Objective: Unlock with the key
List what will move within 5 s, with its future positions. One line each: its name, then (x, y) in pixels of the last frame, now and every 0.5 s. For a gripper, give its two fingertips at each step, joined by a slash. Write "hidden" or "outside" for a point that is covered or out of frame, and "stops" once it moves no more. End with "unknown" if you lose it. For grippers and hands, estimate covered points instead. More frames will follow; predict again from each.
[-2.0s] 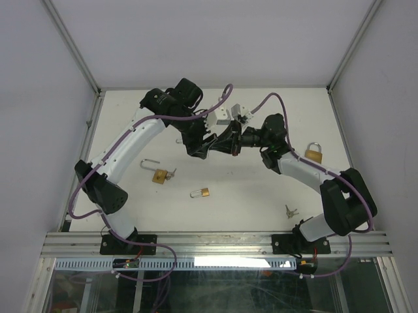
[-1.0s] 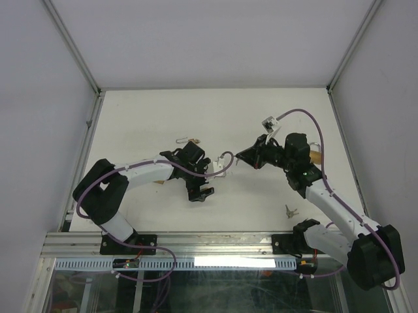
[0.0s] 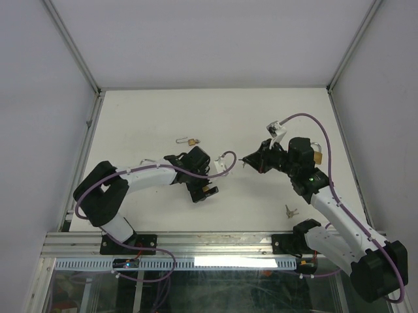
small long-shackle brass padlock: (203, 192) (202, 192) (201, 192) (200, 192) (199, 190) hidden (210, 139) (211, 128) (211, 125) stops
small silver keys: (243, 162) (242, 162) (243, 162) (244, 162) (244, 162) (244, 154) (237, 142) (230, 138) (227, 132) stops
robot's left gripper: (197, 180)/(204, 199) (194, 182)/(201, 201) (200, 181)/(209, 197) (200, 185)/(208, 197) (204, 187)/(205, 188) (207, 168)/(209, 172) (214, 131)/(215, 136) (215, 125)/(216, 130) stops
robot's right gripper: (243, 158)/(243, 158) (242, 158)/(242, 158) (244, 158)/(244, 158) (244, 158)/(244, 158) (244, 158)/(244, 158) (245, 153)/(245, 153) (238, 134)/(239, 134) (230, 131)/(231, 131) (229, 125)/(229, 125) stops

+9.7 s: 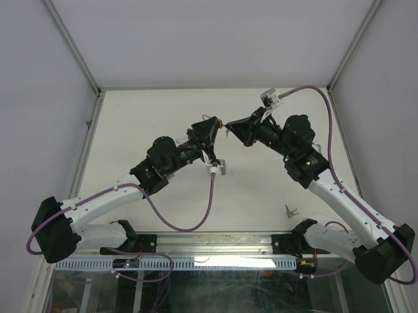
small long-shackle brass padlock: (214, 121) (212, 119) (211, 116) (212, 116) (213, 117) (214, 119) (214, 118) (214, 117) (218, 118) (223, 128) (224, 133)
small silver keys: (226, 128) (224, 126) (222, 122) (222, 122) (224, 123) (225, 125) hidden hidden (230, 127) (236, 133) (236, 137)
robot's left gripper: (217, 121)/(218, 125) (217, 118)/(218, 123) (216, 116)/(217, 120) (216, 110)/(217, 114) (216, 112)/(217, 115) (219, 118)/(220, 123) (219, 118)/(219, 122) (219, 118)/(220, 122) (217, 117)/(220, 139) (210, 119)/(215, 145) (222, 136)/(222, 139)
robot's right gripper: (227, 124)/(227, 123) (225, 122)/(225, 122) (220, 119)/(220, 118) (220, 113)/(220, 113) (220, 115)/(220, 115) (222, 127)/(232, 121) (217, 124)/(222, 119) (217, 121)/(218, 119) (225, 118)/(225, 117) (229, 127)/(229, 126) (228, 131)/(229, 130)

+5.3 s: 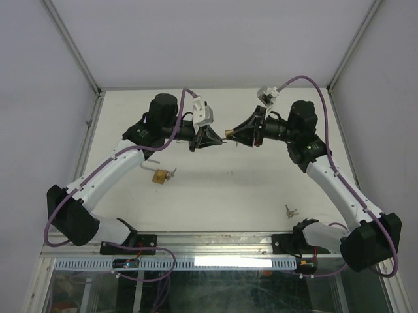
small long-shackle brass padlock: (224, 137) (219, 162) (214, 166) (208, 170) (204, 173) stops
small silver keys: (236, 140) (230, 160) (224, 164) (217, 168) (214, 170) stops
large brass padlock: hidden hidden hidden hidden hidden (313, 154) (313, 154) (313, 154) (313, 154) (311, 154) (305, 154)
robot's left gripper: (222, 142)/(222, 143) (216, 167)/(216, 168) (205, 166)/(205, 166) (202, 166)/(202, 166) (201, 179)/(204, 179) (187, 170)/(198, 173) (183, 143)/(194, 155) (178, 129)/(193, 137) (169, 132)/(187, 137) stops
robot's right gripper: (228, 135)/(229, 132) (232, 142)/(244, 131) (237, 148)/(252, 137) (238, 148)/(253, 138) (242, 143)/(260, 139) (266, 138)/(287, 145) (293, 139)/(314, 151) (317, 152)/(337, 166) (306, 157)/(327, 166) (304, 158)/(324, 162) (304, 158)/(318, 161)

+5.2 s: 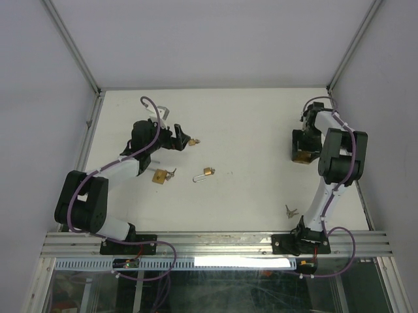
large brass padlock: (303, 154) (264, 169) (240, 184) (231, 189) (229, 188) (221, 188) (211, 192) (202, 196) (195, 203) (189, 209) (189, 208)
robot's left gripper: (172, 132)/(190, 137) (179, 133)/(194, 144) (215, 164)/(211, 184) (228, 182)/(225, 188) (224, 185)/(223, 186) (208, 187)/(207, 188) (201, 189)/(201, 190) (195, 199)/(194, 200) (184, 209)/(184, 210) (180, 208)/(183, 214) (182, 197)/(184, 206)
robot's right gripper: (294, 159)/(309, 161) (257, 176)/(270, 173) (230, 191)/(241, 191) (225, 196)/(235, 196) (225, 193)/(236, 193) (225, 182)/(238, 179) (237, 171)/(254, 169) (268, 171)/(291, 176) (288, 193)/(299, 202) (287, 204)/(295, 213) (287, 204)/(293, 214)

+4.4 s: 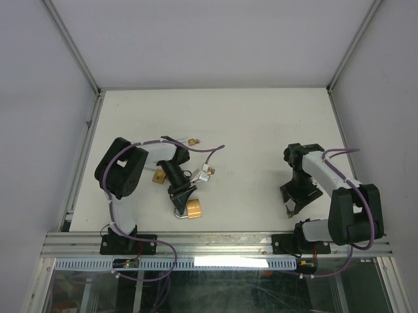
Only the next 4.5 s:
bunch of larger silver keys: (291, 212) (291, 212) (291, 212) hidden hidden hidden (295, 203) (278, 195) (249, 181) (249, 180)
robot's left gripper: (181, 209)/(183, 214) (181, 198)/(183, 206) (182, 196)/(183, 205) (182, 190)/(183, 200) (182, 189)/(183, 199) (183, 188)/(183, 199) (182, 188)/(183, 198) (182, 185)/(183, 196) (181, 183)/(183, 194) (183, 180)/(184, 191)
robot's right gripper: (287, 203)/(297, 213) (287, 205)/(293, 215) (289, 203)/(293, 216) (290, 204)/(291, 217) (291, 200)/(291, 214) (293, 202)/(291, 214) (293, 200)/(292, 203) (273, 191)/(273, 192) (238, 171)/(244, 178) (231, 158)/(243, 165)

